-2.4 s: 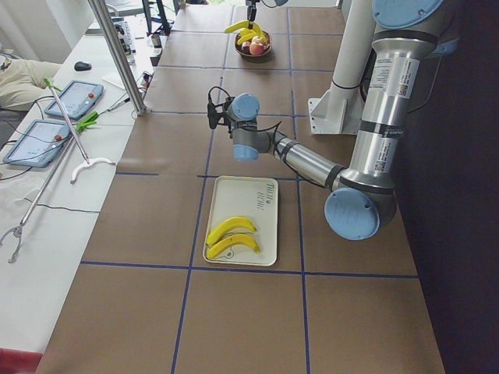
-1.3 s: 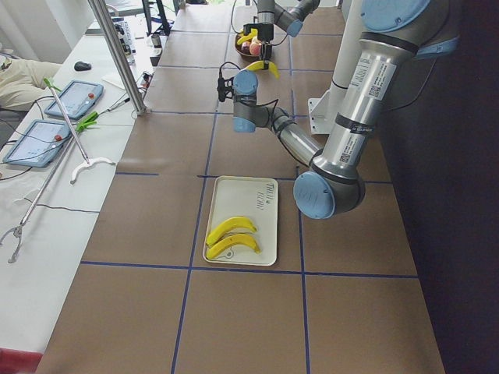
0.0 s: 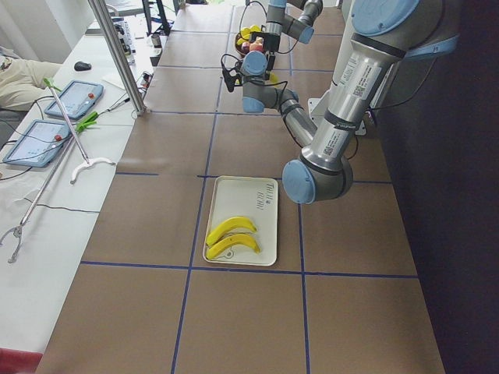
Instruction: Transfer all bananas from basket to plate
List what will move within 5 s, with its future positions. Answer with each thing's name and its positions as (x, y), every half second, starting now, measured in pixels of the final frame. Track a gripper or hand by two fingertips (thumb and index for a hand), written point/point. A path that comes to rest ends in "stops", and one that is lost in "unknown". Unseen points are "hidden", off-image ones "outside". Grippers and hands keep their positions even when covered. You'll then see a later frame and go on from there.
yellow banana: (261, 76) (261, 76) (261, 77) (260, 77) (260, 77) (260, 77) (257, 89) (252, 108) (245, 144) (239, 176) (235, 194)
robot's left gripper: (246, 91)/(240, 72) (249, 87)/(243, 68) (254, 86)/(248, 69) (254, 82)/(249, 70) (252, 80)/(249, 73) (252, 82)/(249, 75) (249, 90)/(247, 84) (239, 112)/(236, 105) (233, 147)/(229, 141) (235, 184)/(230, 178) (233, 211)/(228, 206)
robot's right gripper: (265, 79)/(263, 79) (266, 80)/(264, 80) (266, 81)/(265, 81) (267, 81)/(265, 81) (267, 81)/(265, 81) (267, 76)/(263, 78) (261, 69)/(257, 71) (251, 70)/(248, 67) (247, 58)/(243, 53) (251, 47)/(245, 42) (251, 46)/(245, 42)

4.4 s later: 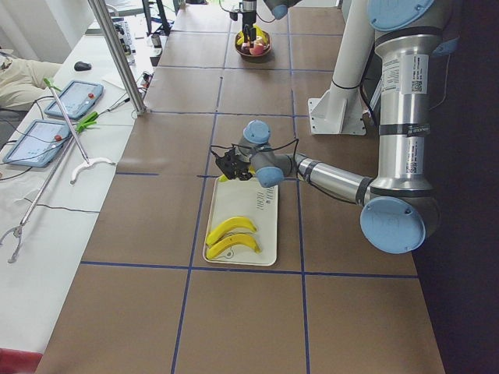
yellow banana: (240, 172) (236, 190) (233, 207) (231, 213) stops
robot's left gripper: (235, 175)/(230, 170) (234, 207)/(229, 201) (226, 217)/(221, 212) (221, 221)/(216, 215) (224, 217)/(212, 203) (227, 184)/(215, 166) (236, 176)/(225, 158) (239, 177)/(228, 159) stops
robot's right gripper: (250, 49)/(245, 44) (251, 46)/(245, 42) (251, 46)/(245, 42) (251, 46)/(245, 41) (251, 45)/(245, 41) (254, 41)/(249, 36) (257, 34)/(251, 28) (253, 38)/(246, 29) (251, 38)/(243, 29) stops

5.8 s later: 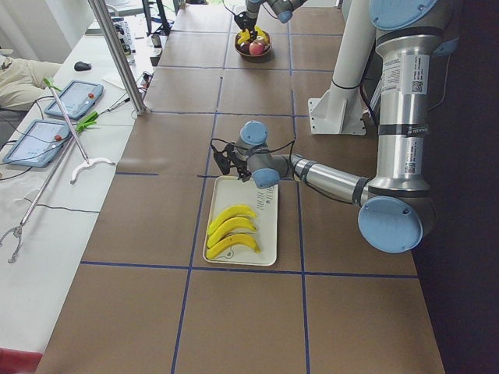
yellow banana: (252, 36) (252, 36) (252, 36) (255, 35) (257, 33) (258, 32) (257, 33) (253, 37) (250, 42) (251, 58) (253, 69)
robot's left gripper: (239, 177)/(229, 159) (239, 178)/(229, 159) (239, 178)/(229, 160) (239, 178)/(229, 160) (239, 178)/(229, 160) (239, 177)/(229, 158) (236, 170)/(227, 152) (232, 154)/(223, 135) (226, 130)/(219, 110) (226, 109)/(221, 89) (232, 93)/(228, 73)
robot's right gripper: (250, 42)/(243, 33) (250, 42)/(244, 34) (250, 43)/(244, 35) (249, 40)/(246, 37) (249, 39)/(247, 36) (251, 33)/(248, 30) (248, 38)/(246, 35) (247, 39)/(245, 36) (241, 47)/(240, 46) (240, 56)/(238, 56) (246, 68)/(244, 68)

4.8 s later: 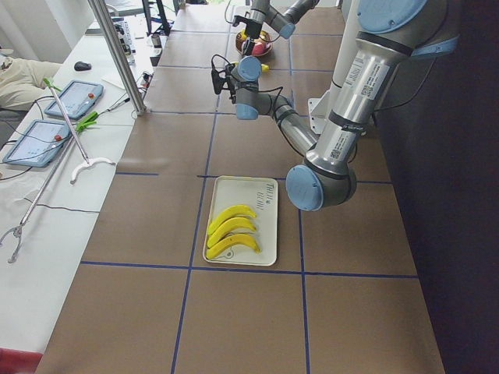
yellow banana: (251, 67) (256, 73) (260, 78) (263, 81) (263, 81) (263, 81) (263, 81) (261, 86) (259, 91) hidden hidden
robot's left gripper: (230, 98)/(226, 77) (233, 88)/(230, 68) (238, 87)/(235, 67) (243, 88)/(240, 69) (246, 88)/(244, 70) (247, 86)/(245, 73) (247, 85)/(245, 76) (246, 87)/(245, 78) (241, 99)/(239, 91) (224, 124)/(221, 117) (210, 148)/(205, 141)
robot's right gripper: (242, 63)/(240, 63) (252, 74)/(250, 75) (255, 78)/(253, 79) (255, 78)/(253, 79) (254, 78)/(253, 79) (254, 78)/(253, 79) (254, 78)/(253, 79) (255, 74)/(251, 77) (253, 69)/(249, 72) (242, 61)/(240, 61) (241, 51)/(238, 48)

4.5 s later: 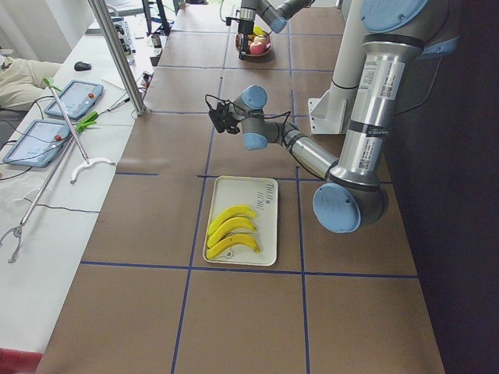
yellow banana: hidden hidden hidden (226, 185) (229, 186) (232, 188) (233, 190) (233, 192) stops
robot's left gripper: (224, 125)/(220, 118) (209, 150)/(205, 142) (210, 179)/(207, 171) (206, 197)/(203, 189) (212, 196)/(209, 188) (217, 197)/(213, 187) (226, 205)/(220, 184) (223, 210)/(220, 186) (216, 229)/(221, 205) (208, 251)/(219, 229) (200, 259)/(215, 239)
robot's right gripper: (242, 61)/(240, 60) (241, 51)/(238, 48) (242, 48)/(239, 45) (242, 48)/(239, 45) (242, 48)/(239, 45) (242, 48)/(239, 45) (242, 48)/(239, 45) (241, 45)/(238, 42) (241, 36)/(236, 31) (241, 29)/(235, 24) (241, 24)/(235, 18)

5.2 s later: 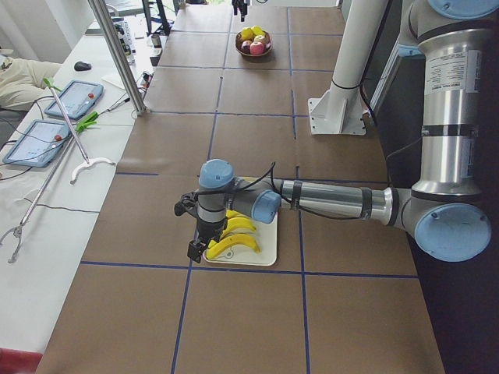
reacher tool with green handle: (72, 129) (72, 129) (72, 129) (72, 129) (72, 129) (72, 129) (72, 129) (72, 129) (72, 129) (67, 122) (61, 114)
human hand on the left: outside outside outside (11, 6)/(14, 9) (36, 28)/(39, 31) (46, 48)/(49, 52) (38, 67)/(41, 71) (34, 80)/(36, 85) (41, 75)/(39, 83) (39, 66)/(35, 74) (34, 56)/(28, 64)
robot's left gripper: (198, 260)/(215, 242) (205, 261)/(219, 237) (215, 257)/(221, 229) (221, 266)/(227, 238) (229, 271)/(233, 242) (227, 266)/(233, 238) (229, 269)/(234, 240) (232, 269)/(237, 241) stops
robot's right gripper: (241, 22)/(235, 17) (242, 18)/(235, 12) (245, 11)/(240, 5) (253, 3)/outside stops

